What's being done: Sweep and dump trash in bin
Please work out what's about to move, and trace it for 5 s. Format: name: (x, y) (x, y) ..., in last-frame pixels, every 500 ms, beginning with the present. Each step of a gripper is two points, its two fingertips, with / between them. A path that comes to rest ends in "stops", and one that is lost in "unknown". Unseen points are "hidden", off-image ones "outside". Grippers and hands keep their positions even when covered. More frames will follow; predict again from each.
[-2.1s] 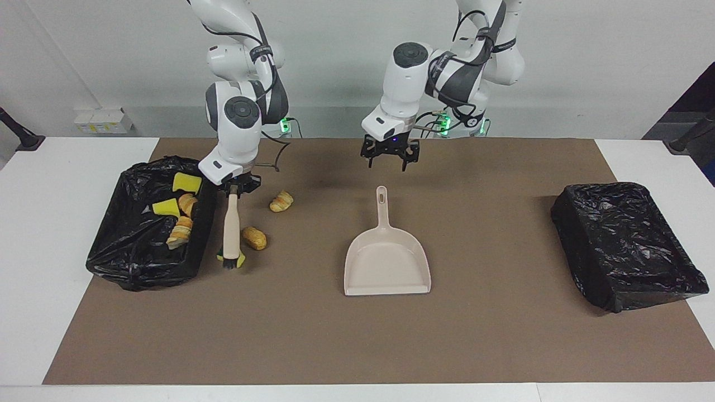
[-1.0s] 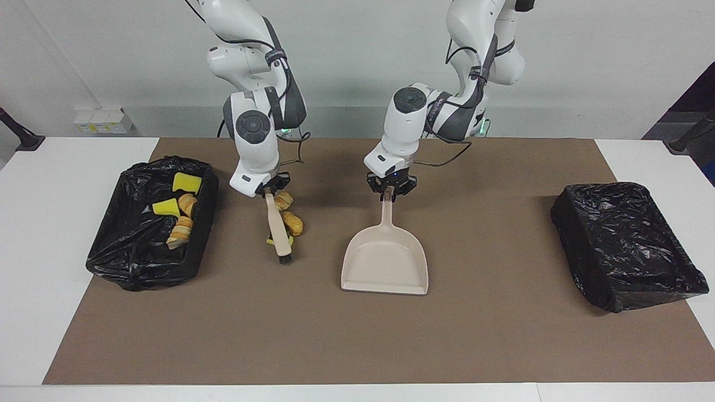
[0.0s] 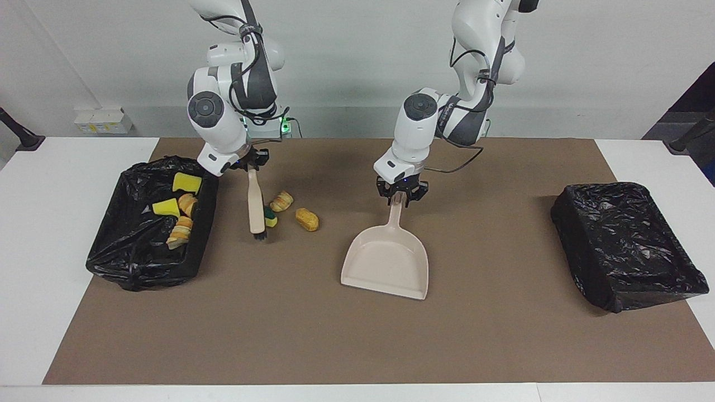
beige hand brush: (256, 204) (263, 195) (257, 195) (251, 194) (258, 188) (277, 188) (292, 191) (316, 194) (347, 194) (348, 190) (326, 201)
beige dustpan: (387, 258) (388, 258) (396, 246) (405, 232) (412, 223) (402, 217) (387, 220) (380, 219) stops
yellow and green sponge: (269, 218) (275, 211) (278, 211) (279, 212) (281, 214) (288, 215) (301, 218) (324, 222) (360, 224) (365, 221) (347, 230)
small striped croissant: (280, 201) (290, 196) (292, 195) (292, 195) (292, 195) (293, 195) (306, 197) (328, 201) (363, 202) (381, 204) (384, 206)
golden oval bread roll: (306, 219) (306, 219) (306, 219) (306, 219) (307, 219) (311, 220) (324, 226) (340, 236) (346, 241) stops
robot's left gripper: (389, 204)/(405, 206) (393, 205)/(403, 206) (410, 200)/(419, 204) (439, 185)/(447, 191) (457, 185)/(464, 193) (449, 186)/(454, 194) (437, 196)/(442, 204) (428, 196)/(432, 204) (424, 193)/(427, 201) (426, 194)/(430, 202) (429, 196)/(433, 204)
robot's right gripper: (248, 169)/(257, 168) (256, 163)/(264, 162) (261, 160)/(269, 160) (247, 162)/(255, 162) (254, 156)/(262, 155) (278, 159)/(286, 159) (297, 159)/(304, 160) (319, 164)/(326, 165) (351, 165)/(359, 165) (361, 155)/(368, 155) (317, 167)/(325, 167)

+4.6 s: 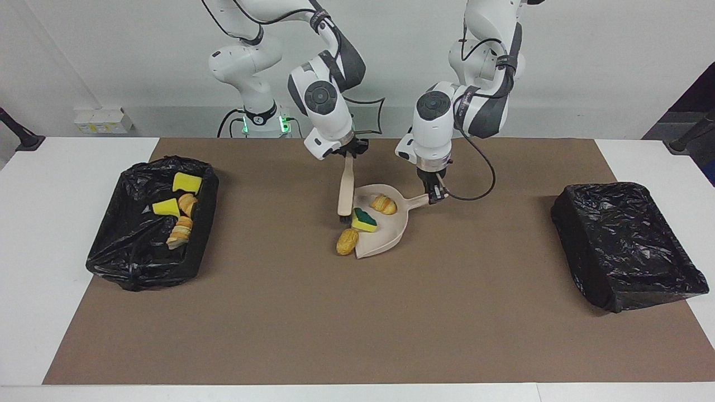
beige hand brush: (346, 189) (320, 205) (332, 225) (356, 218) (359, 214) (368, 198) (367, 187) (349, 186) (310, 194) (308, 196) (350, 179)
beige dustpan: (379, 217) (380, 219) (381, 219) (391, 216) (394, 216) (395, 218) (397, 220) (405, 219) (462, 209) (541, 201) (614, 200)
yellow and green sponge: (364, 220) (341, 233) (356, 255) (382, 250) (386, 247) (401, 226) (413, 216) (423, 217) (480, 206) (561, 195) (634, 191)
small striped croissant: (383, 204) (384, 206) (384, 207) (395, 205) (398, 204) (396, 204) (396, 206) (404, 206) (458, 196) (534, 187) (603, 185)
golden oval bread roll: (346, 241) (347, 242) (352, 242) (370, 234) (374, 231) (385, 220) (388, 212) (392, 208) (445, 198) (519, 190) (588, 188)
robot's left gripper: (428, 195)/(432, 203) (429, 196)/(433, 204) (428, 194)/(434, 205) (427, 197)/(432, 207) (427, 198)/(431, 206) (428, 198)/(432, 206) (430, 202)/(434, 210) (438, 203)/(442, 211) (492, 191)/(498, 199) (585, 173)/(594, 182) (661, 168)/(673, 176)
robot's right gripper: (349, 156)/(357, 156) (313, 171)/(321, 171) (324, 197)/(332, 196) (345, 189)/(353, 186) (345, 185)/(353, 183) (347, 178)/(354, 174) (337, 159)/(343, 155) (321, 159)/(328, 155) (288, 161)/(295, 158) (295, 162)/(303, 160) (343, 149)/(351, 148)

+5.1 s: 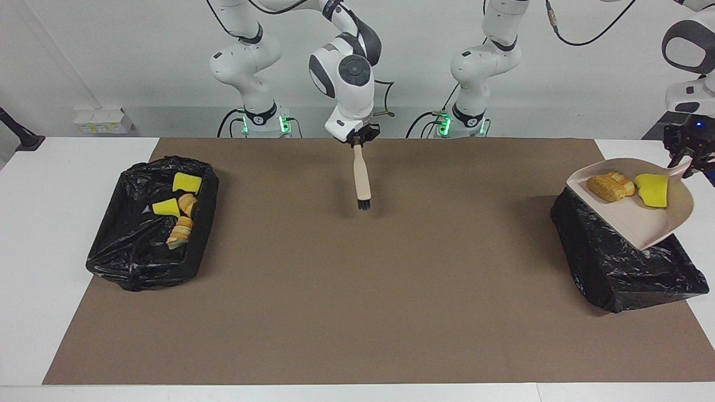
beige hand brush: (361, 175) (374, 176) (380, 175) stops
beige dustpan: (632, 200) (667, 202) (680, 207) (689, 205) (679, 200) (627, 208) (549, 223) (460, 233) (401, 239) (383, 256) (384, 263)
yellow and green sponge: (652, 190) (687, 190) (675, 206) (639, 234) (624, 245) stops
small striped croissant: (620, 184) (654, 185) (643, 195) (610, 207) (598, 211) hidden (598, 211) stops
golden oval bread roll: (606, 188) (635, 191) (622, 205) (604, 226) (598, 234) hidden (598, 234) stops
robot's left gripper: (674, 167)/(687, 174) (713, 163)/outside outside outside outside (678, 171)/(689, 180) (578, 190)/(588, 197) (472, 195)/(483, 199) (399, 201)/(409, 202) (383, 223)/(393, 225) (380, 230)/(396, 231)
robot's right gripper: (352, 146)/(360, 146) (369, 149)/(377, 149) (372, 151)/(379, 150) (369, 150)/(380, 150) (356, 149)/(383, 148) (318, 163)/(348, 159) (260, 180)/(293, 171) (226, 183)/(261, 176) (178, 169)/(216, 166) (161, 160)/(199, 159) (153, 143)/(191, 144)

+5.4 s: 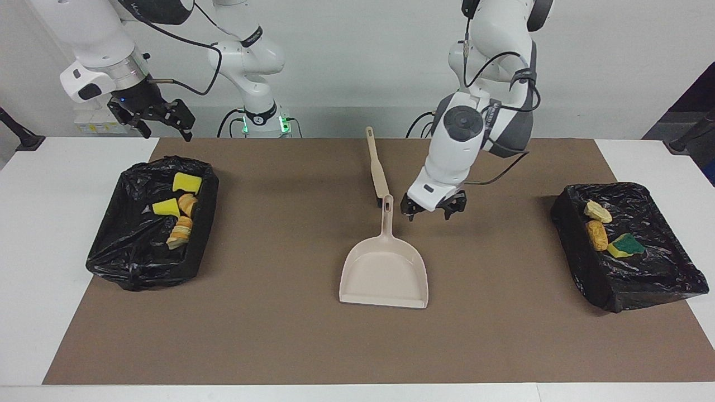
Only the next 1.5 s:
robot's left gripper: (411, 219)/(444, 218) (464, 187)/(499, 190) (503, 165)/(542, 170) (519, 151)/(559, 157)
robot's right gripper: (149, 136)/(187, 139) (153, 143)/(193, 146) (170, 147)/(210, 151) (169, 148)/(208, 152)

